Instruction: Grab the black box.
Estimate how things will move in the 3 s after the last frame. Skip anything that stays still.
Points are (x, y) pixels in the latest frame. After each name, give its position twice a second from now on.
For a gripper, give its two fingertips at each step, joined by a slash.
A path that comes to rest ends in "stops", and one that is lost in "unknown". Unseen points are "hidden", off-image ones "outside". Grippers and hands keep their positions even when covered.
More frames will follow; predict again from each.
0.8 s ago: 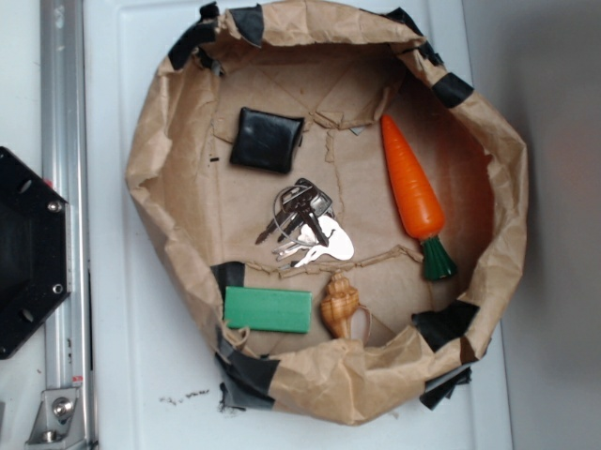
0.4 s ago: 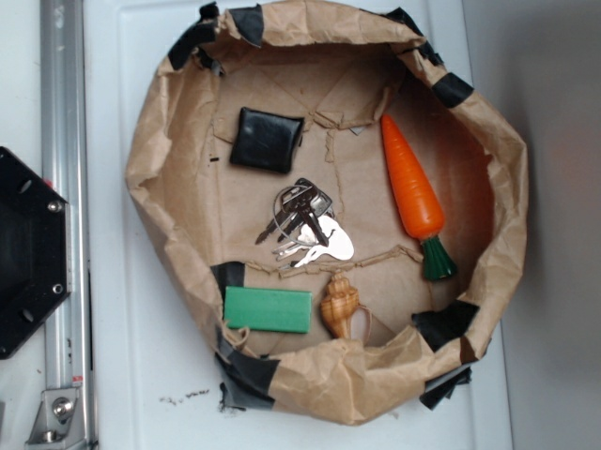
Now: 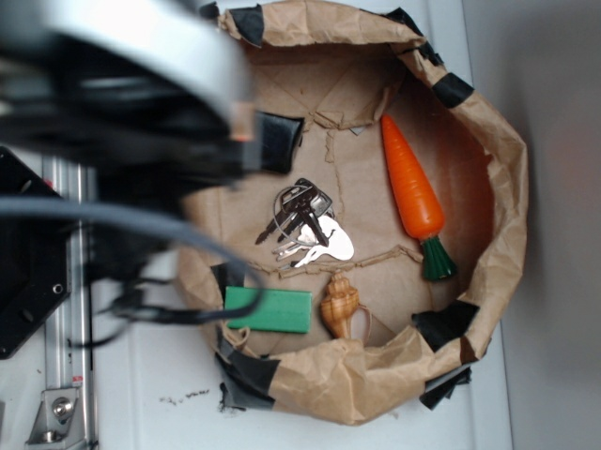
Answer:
black robot gripper: (150, 136)/(244, 141) (258, 126)/(340, 147) (280, 124)/(359, 148) (242, 130)/(314, 151) (254, 117)/(316, 134) (263, 101)/(320, 116) (240, 105)/(299, 122)

